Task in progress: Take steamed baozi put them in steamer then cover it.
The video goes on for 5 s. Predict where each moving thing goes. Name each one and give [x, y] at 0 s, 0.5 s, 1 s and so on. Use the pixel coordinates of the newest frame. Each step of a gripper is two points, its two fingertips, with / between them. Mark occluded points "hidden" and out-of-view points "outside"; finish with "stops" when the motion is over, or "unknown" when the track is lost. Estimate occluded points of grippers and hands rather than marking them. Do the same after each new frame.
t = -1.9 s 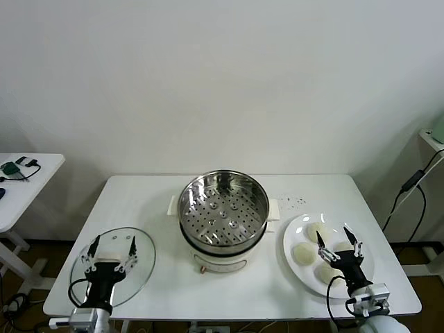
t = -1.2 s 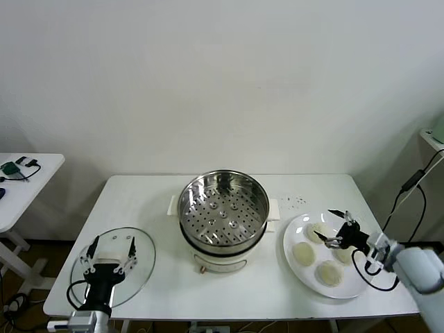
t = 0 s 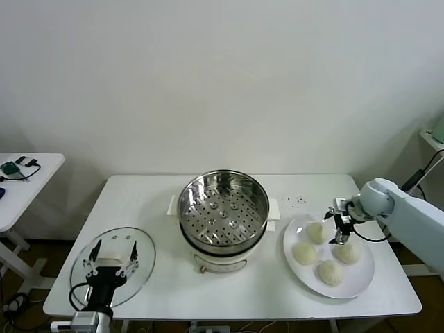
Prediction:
white baozi: [318, 232] [317, 232] [316, 230] [287, 204] [258, 178] [236, 177] [225, 188] [224, 193] stops
robot's left gripper: [101, 239]/[135, 240] [100, 241]/[133, 242] [98, 243]/[132, 244] [97, 245]/[131, 245] [99, 246]/[133, 247] [96, 249]/[131, 250] [95, 251]/[130, 252] [97, 250]/[131, 251] [98, 252]/[132, 253] [97, 254]/[131, 256] [96, 255]/[131, 257]
robot's right gripper: [324, 222]/[328, 245] [318, 223]/[322, 244] [318, 220]/[322, 238] [297, 177]/[308, 195] [248, 160]/[268, 170] [217, 179]/[238, 180] [217, 193]/[237, 194] [214, 194]/[239, 194] [235, 172]/[261, 182] [288, 177]/[299, 202] [313, 224]/[320, 250]

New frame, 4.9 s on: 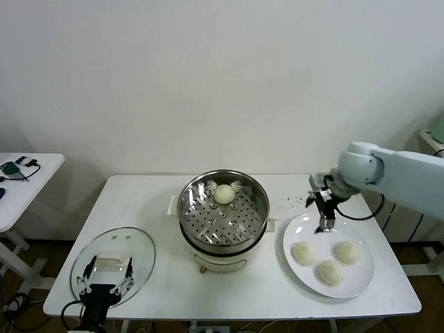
white baozi: [304, 253] [304, 253] [304, 253] [302, 253] [305, 216] [266, 192] [230, 184] [204, 206] [203, 215] stops
robot's left gripper: [96, 255]/[131, 256] [94, 257]/[129, 258] [94, 257]/[129, 259] [94, 257]/[129, 259] [97, 255]/[132, 257] [103, 256]/[137, 259] stops
robot's right gripper: [311, 216]/[318, 242] [313, 239]/[319, 264] [306, 243]/[311, 267] [305, 244]/[309, 263] [306, 202]/[308, 220] [269, 166]/[270, 184] [226, 180]/[228, 199] [206, 200]/[208, 219] [206, 203]/[210, 228] [234, 185]/[237, 210] [289, 196]/[295, 223]

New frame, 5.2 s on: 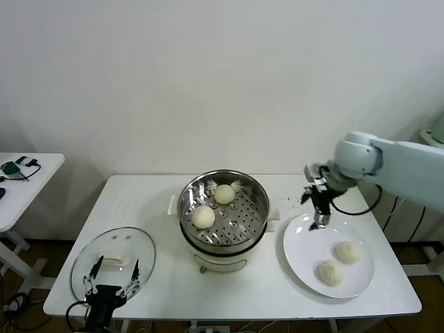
white baozi: [330, 273] [330, 273] [330, 273] [329, 271] [318, 230] [285, 193] [250, 205] [233, 224] [231, 228] [228, 232] [227, 234]
robot's right gripper: [310, 210]/[316, 237] [329, 247]/[338, 274] [329, 258]/[338, 285] [328, 261]/[335, 283] [310, 215]/[324, 234] [274, 180]/[295, 189] [236, 206]/[259, 207] [218, 231]/[241, 229] [215, 234]/[244, 232] [229, 192]/[256, 199] [293, 184]/[310, 206]

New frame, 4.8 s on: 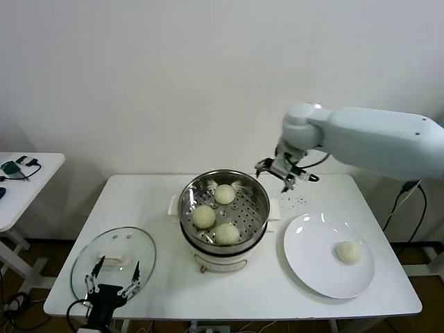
white baozi: [348, 253] [348, 253] [348, 253] [348, 252] [346, 243] [324, 205] [280, 175] [253, 192] [246, 208] [246, 211] [246, 212]
robot's left gripper: [105, 255]/[138, 260] [105, 256]/[138, 260] [103, 257]/[137, 262] [103, 258]/[137, 263] [105, 258]/[138, 262] [110, 255]/[143, 260] [120, 252]/[153, 258] [121, 248]/[154, 255] [120, 249]/[152, 255] [121, 247]/[153, 253] [120, 245]/[152, 251]
robot's right gripper: [265, 179]/[287, 195] [327, 207]/[338, 232] [348, 236]/[356, 262] [349, 243]/[355, 268] [347, 241]/[351, 261] [326, 197]/[329, 216] [279, 165]/[281, 184] [252, 185]/[254, 205] [248, 202]/[250, 221] [248, 197]/[250, 221] [249, 175]/[251, 199]

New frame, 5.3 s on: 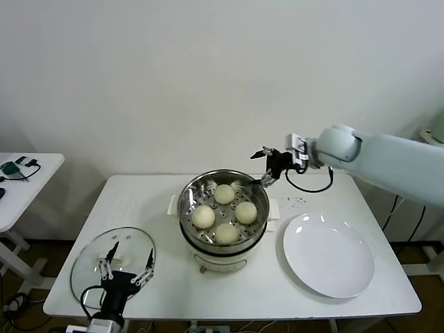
glass lid with white handle: [113, 267] [113, 267] [113, 267] [113, 267] [113, 267] [113, 267] [113, 267] [111, 265] [121, 245] [132, 223] [149, 207]
robot's left gripper: [119, 241]/[152, 248] [114, 235]/[148, 242] [111, 229]/[137, 245] [116, 238]/[121, 258] [107, 244]/[110, 264] [108, 237]/[112, 254] [109, 233]/[114, 246] [112, 238]/[113, 241] [108, 227]/[108, 229] [104, 192]/[105, 194] [152, 177]/[153, 179]
robot's right gripper: [254, 160]/[251, 185] [271, 152]/[255, 172] [303, 171]/[282, 183] [327, 191]/[304, 200] [331, 198]/[308, 205] [334, 201]/[311, 209] [332, 205]/[309, 213] [332, 206]/[309, 214] [333, 204]/[309, 213] stops

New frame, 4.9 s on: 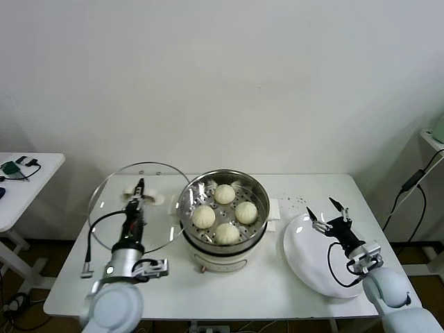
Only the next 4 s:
glass lid with white handle: [140, 207] [172, 207] [204, 206] [223, 207] stops
robot's left gripper: [139, 179]/[140, 181] [187, 172]/[187, 174] [218, 176]/[218, 178] [224, 178]/[225, 180] [224, 180]/[224, 182] [222, 180]/[223, 186] [213, 178]/[217, 198] [184, 177]/[197, 197] [124, 189]/[153, 202]
robot's right gripper: [330, 202]/[307, 211] [334, 206]/[311, 215] [342, 208]/[318, 217] [344, 209]/[320, 218] [343, 210]/[320, 219] [344, 210]/[321, 219] [344, 208]/[321, 217] [341, 208]/[318, 217] [341, 211]/[317, 220]

